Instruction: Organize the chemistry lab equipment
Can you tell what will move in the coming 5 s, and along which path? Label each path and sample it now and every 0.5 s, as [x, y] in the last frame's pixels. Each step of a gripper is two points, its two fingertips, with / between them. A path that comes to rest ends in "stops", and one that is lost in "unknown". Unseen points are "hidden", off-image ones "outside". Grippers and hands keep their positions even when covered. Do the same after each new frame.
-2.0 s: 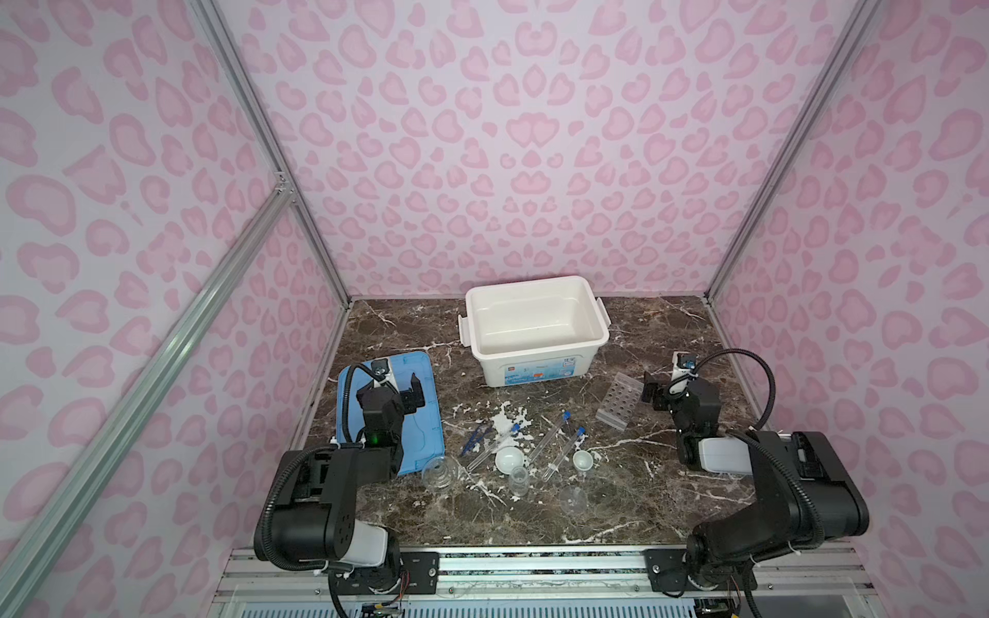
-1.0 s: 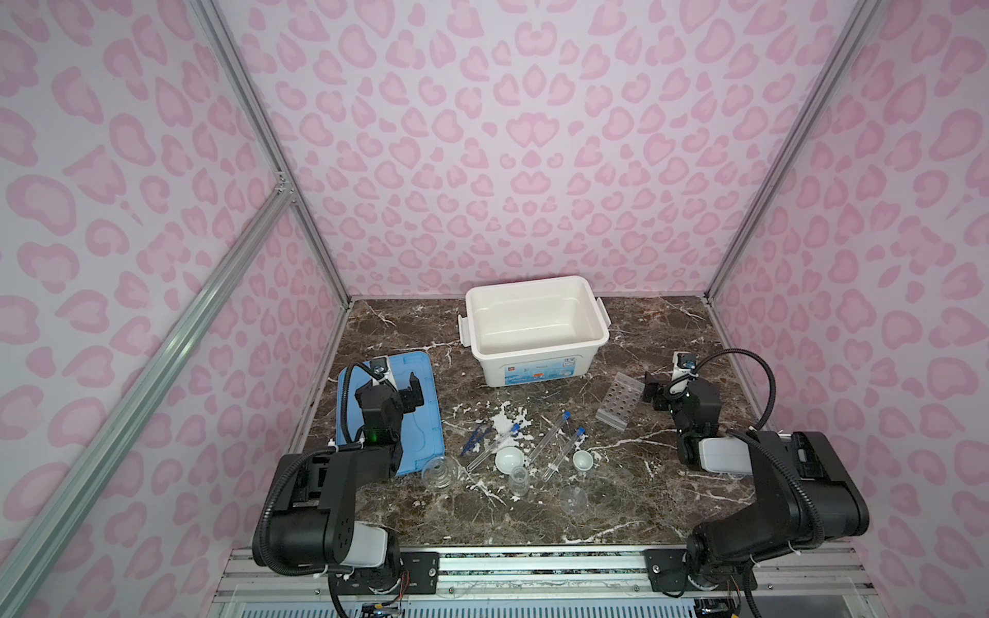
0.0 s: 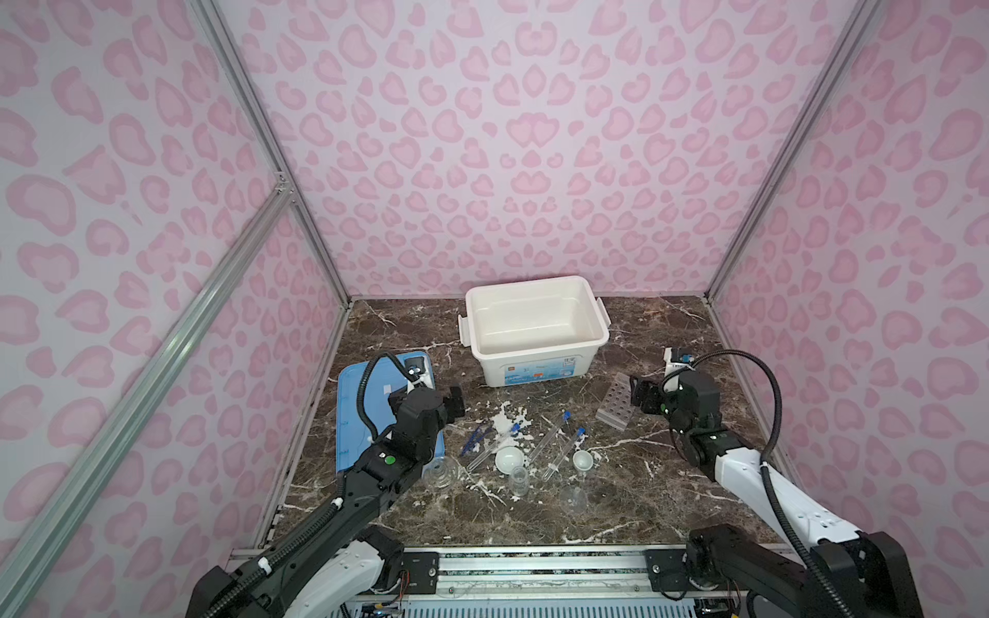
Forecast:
blue-capped test tube: [491, 448] [491, 448] [491, 448] [491, 448] [491, 448] [491, 448] [493, 446] [498, 436] [504, 426] [538, 408] [561, 411]
robot's left gripper: [412, 385]/[454, 380] [449, 390]/[487, 398] [468, 412]/[491, 422] [475, 430]/[494, 438] [477, 447]/[492, 454] [479, 452]/[492, 457] [486, 452]/[494, 455] [491, 447]/[497, 449] [502, 432]/[507, 434] [535, 419]/[539, 423] [558, 417]/[562, 422]
robot's right gripper: [631, 378]/[663, 381] [622, 389]/[652, 391] [624, 392]/[653, 393] [623, 393]/[653, 395] [622, 394]/[652, 396] [622, 394]/[651, 396] [622, 394]/[652, 396] [622, 392]/[652, 394] [606, 387]/[628, 388] [585, 388]/[598, 390] [581, 388]/[590, 391]

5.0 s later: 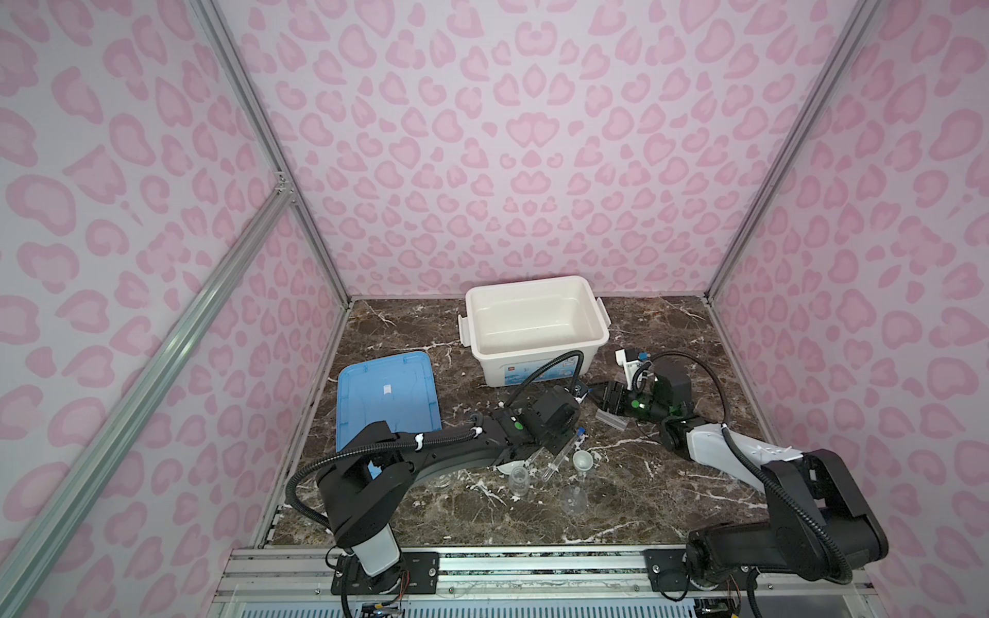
blue-capped test tube: [561, 411] [567, 411] [568, 411] [569, 411] [569, 411] [570, 411] [571, 411] [589, 399] [611, 386] [626, 376] [626, 371]
robot's left gripper: [558, 417]/[562, 422] [562, 420]/[566, 424] [561, 416]/[565, 420] [563, 415]/[567, 419] [564, 415]/[568, 419] [565, 416]/[570, 420] [566, 416]/[571, 421] [551, 403]/[575, 423] [524, 403]/[553, 422] [518, 404]/[552, 425] [517, 407]/[551, 426]
robot's right gripper: [581, 388]/[590, 391] [582, 386]/[588, 388] [583, 386]/[587, 388] [584, 388]/[587, 389] [584, 387]/[588, 389] [585, 388]/[588, 389] [586, 388]/[588, 389] [594, 381]/[597, 381] [625, 363]/[630, 363] [636, 353]/[642, 353] [628, 350]/[633, 350]

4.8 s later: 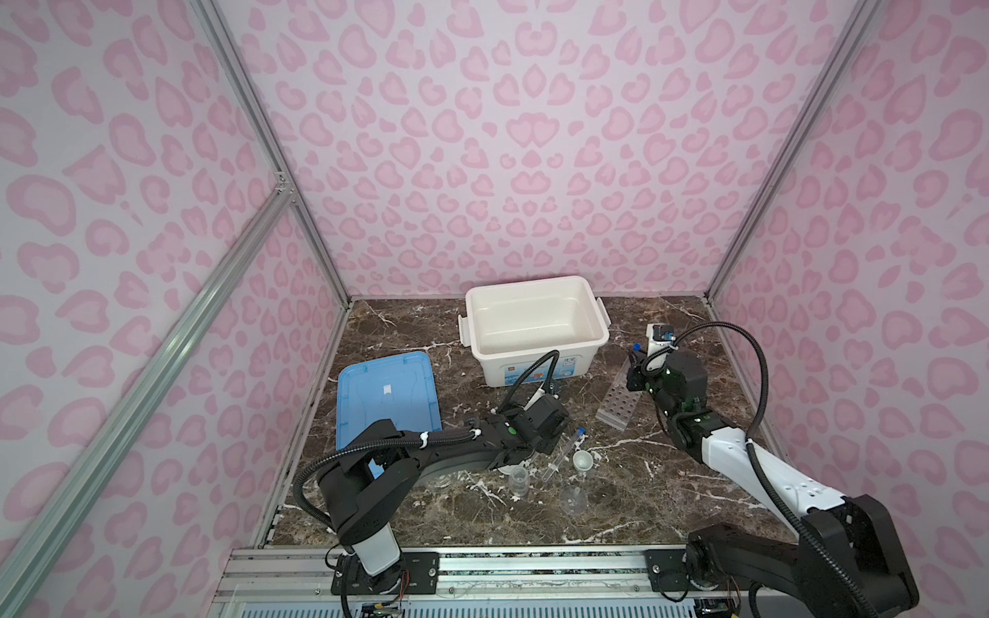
robot's left gripper: [517, 406]/[551, 426] [516, 407]/[550, 427] [516, 408]/[550, 428] [516, 409]/[550, 429] [515, 410]/[549, 430] [515, 412]/[549, 432] [523, 419]/[550, 437] [528, 426]/[548, 440] [531, 429]/[548, 441] [536, 433]/[547, 441] [543, 436]/[548, 440]
robot's right gripper: [631, 351]/[636, 350] [624, 352]/[629, 352] [624, 353]/[629, 352] [621, 356]/[627, 355] [619, 358]/[626, 357] [617, 361]/[627, 359] [615, 357]/[629, 355] [614, 354]/[636, 352] [621, 352]/[647, 351] [627, 355]/[654, 355] [646, 358]/[675, 363]

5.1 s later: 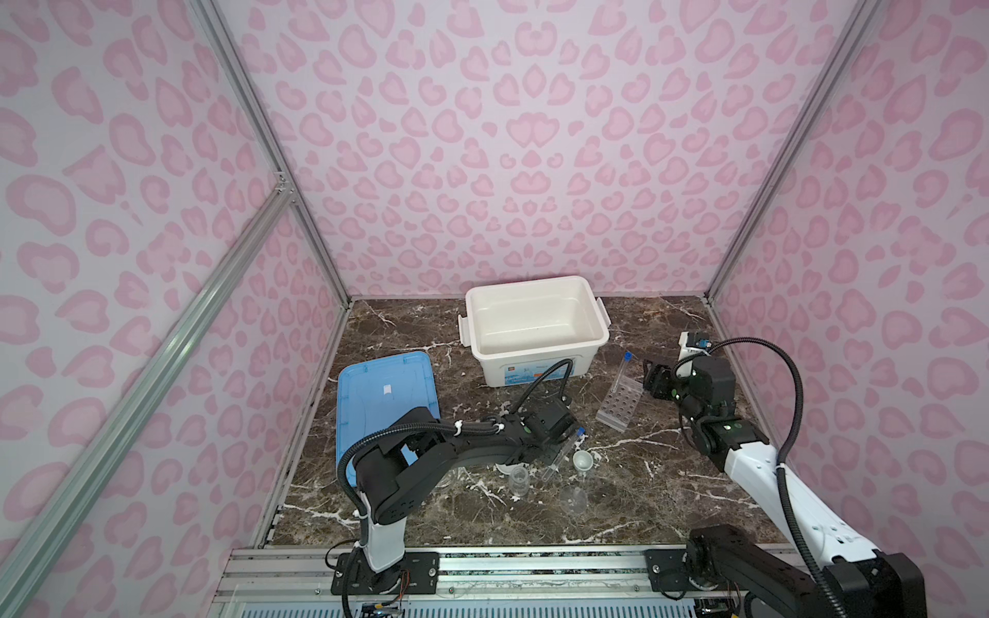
blue-capped test tube: hidden hidden [570, 422] [570, 421] [571, 419] [572, 419] [573, 419] [578, 416] [592, 407] [607, 399] [617, 395]
robot's left gripper: [543, 436]/[548, 439] [546, 432]/[550, 436] [566, 425]/[571, 429] [570, 423]/[575, 427] [574, 421]/[579, 426] [573, 421]/[578, 425] [572, 420]/[577, 424] [565, 413]/[582, 428] [552, 410]/[577, 431] [544, 413]/[571, 433] [533, 410]/[567, 433]
robot's right gripper: [645, 361]/[673, 366] [636, 379]/[656, 385] [615, 388]/[628, 393] [602, 388]/[611, 393] [593, 391]/[600, 395] [593, 391]/[597, 394] [593, 391]/[595, 392] [594, 391]/[596, 392] [609, 383]/[612, 384] [628, 372]/[632, 373] [627, 368]/[632, 368]

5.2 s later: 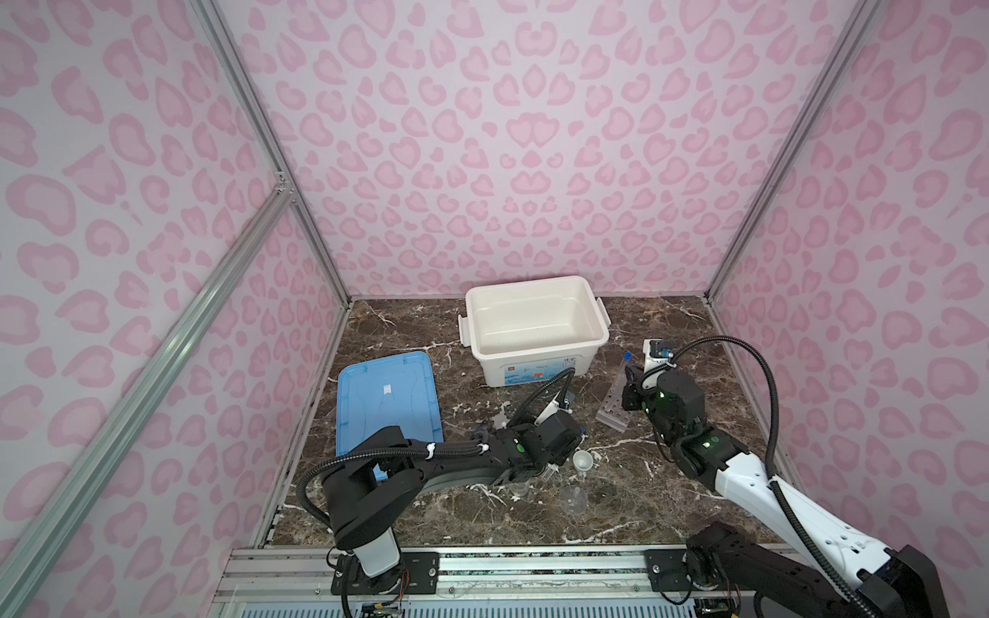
robot's left gripper: [530, 411]/[564, 434] [526, 416]/[560, 438] [526, 417]/[559, 439] [526, 417]/[560, 440] [527, 419]/[560, 441] [527, 419]/[560, 442] [527, 420]/[560, 443] [528, 422]/[561, 445] [528, 423]/[561, 446] [526, 428]/[559, 451] [530, 439]/[558, 463]

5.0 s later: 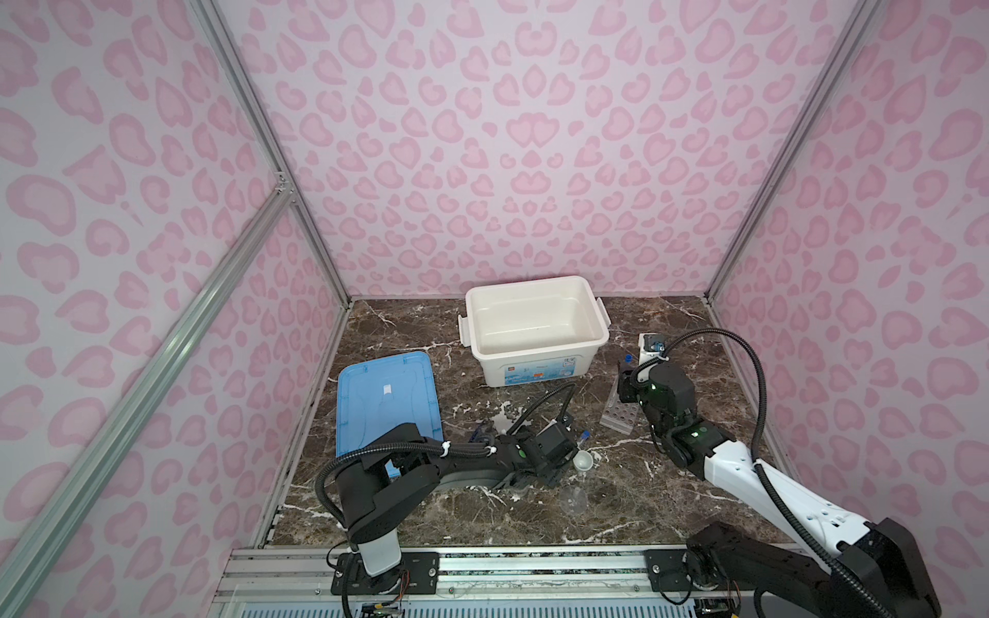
blue-capped test tube: [567, 454] [567, 454] [566, 452] [567, 450] [569, 448] hidden hidden hidden [561, 405] stops
robot's left gripper: [530, 439]/[558, 463] [532, 436]/[562, 459] [537, 440]/[565, 463] [539, 442]/[566, 465] [545, 445]/[566, 464] [548, 444]/[561, 454] [552, 444]/[558, 449] [552, 441]/[557, 444] [559, 415]/[565, 419] [562, 409]/[568, 413] [565, 405]/[571, 410]
robot's right gripper: [620, 361]/[643, 360] [621, 363]/[644, 362] [621, 366]/[644, 365] [621, 366]/[644, 366] [622, 366]/[645, 365] [622, 365]/[645, 365] [626, 361]/[649, 361] [621, 364]/[642, 363] [599, 372]/[614, 370] [586, 375]/[597, 374] [579, 375]/[587, 375]

